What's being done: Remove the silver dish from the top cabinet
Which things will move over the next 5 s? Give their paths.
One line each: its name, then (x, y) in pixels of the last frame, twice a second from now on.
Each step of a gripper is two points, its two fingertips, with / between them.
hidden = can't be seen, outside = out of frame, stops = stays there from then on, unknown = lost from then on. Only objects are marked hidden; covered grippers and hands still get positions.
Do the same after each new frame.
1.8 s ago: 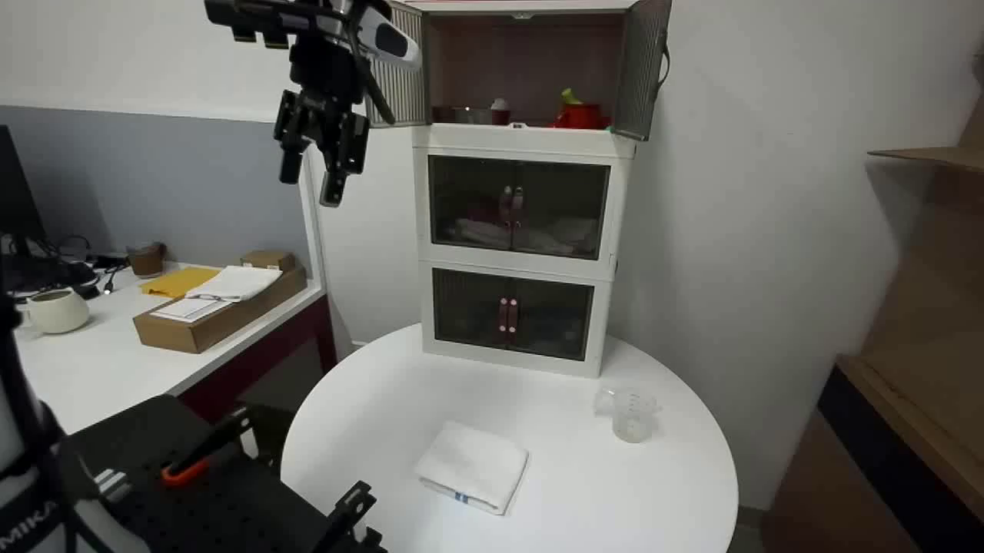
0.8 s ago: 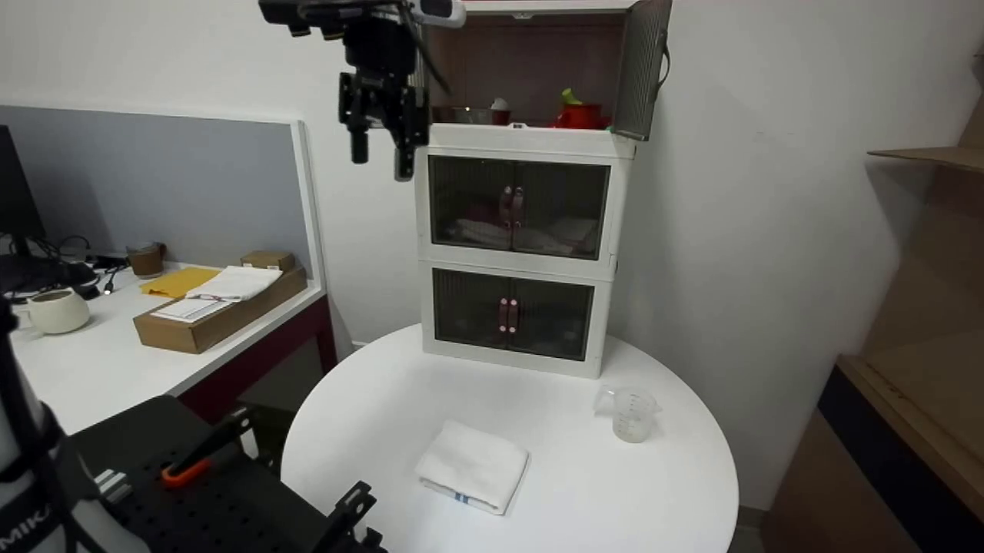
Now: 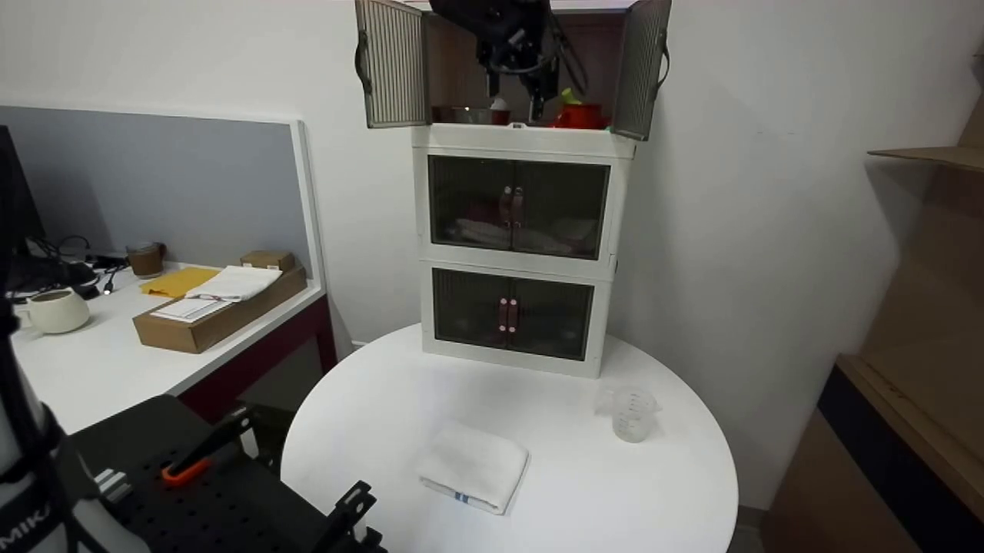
gripper: (534, 121)/(496, 98) (554, 119)/(520, 100) (555, 117)/(525, 96) (543, 144)/(513, 125) (539, 147)/(505, 132) (537, 121)/(504, 106) (531, 98)/(500, 80) (523, 107)/(495, 85) (514, 118)/(490, 97) (509, 113)/(501, 106) (509, 111)/(507, 108)

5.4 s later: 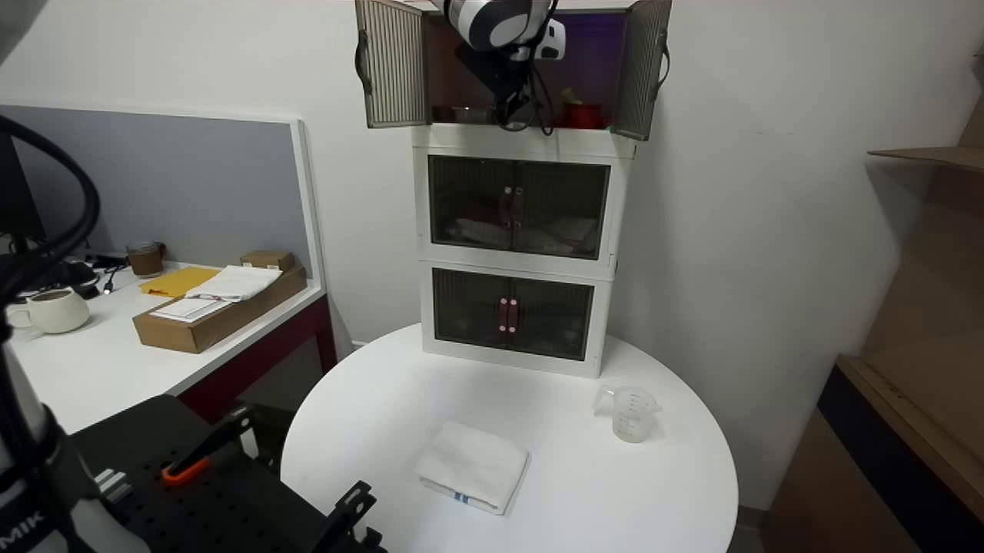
silver metal bowl: (472, 120) (472, 120) (472, 119) (476, 115) (498, 107) (521, 93) (518, 89) (495, 119) (494, 181) (509, 235) (519, 270)
gripper: (509, 116)/(500, 107) (502, 127)/(481, 106) (497, 124)/(489, 116) (503, 120)/(500, 118) (526, 107)/(523, 104) (550, 93)/(548, 90) (556, 80)/(553, 76) (525, 118)/(523, 114) (510, 182)/(508, 178) (530, 247)/(528, 243) (549, 287)/(546, 283)

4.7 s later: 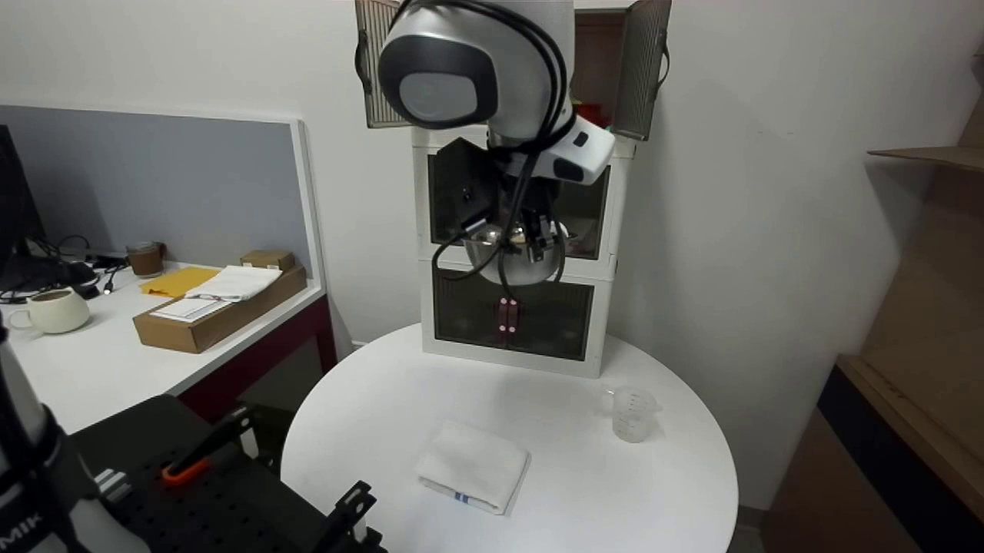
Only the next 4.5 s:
silver metal bowl: (517, 252) (520, 279) (524, 306) (531, 343) (548, 398) (565, 453) (571, 461) stops
gripper: (537, 258)/(535, 254) (552, 292)/(550, 288) (551, 298)/(549, 293) (544, 368)/(543, 363) (566, 446)/(565, 440) (584, 510)/(583, 504) (585, 525)/(579, 500) (573, 539)/(558, 480) (555, 488)/(524, 435) (434, 430)/(397, 399)

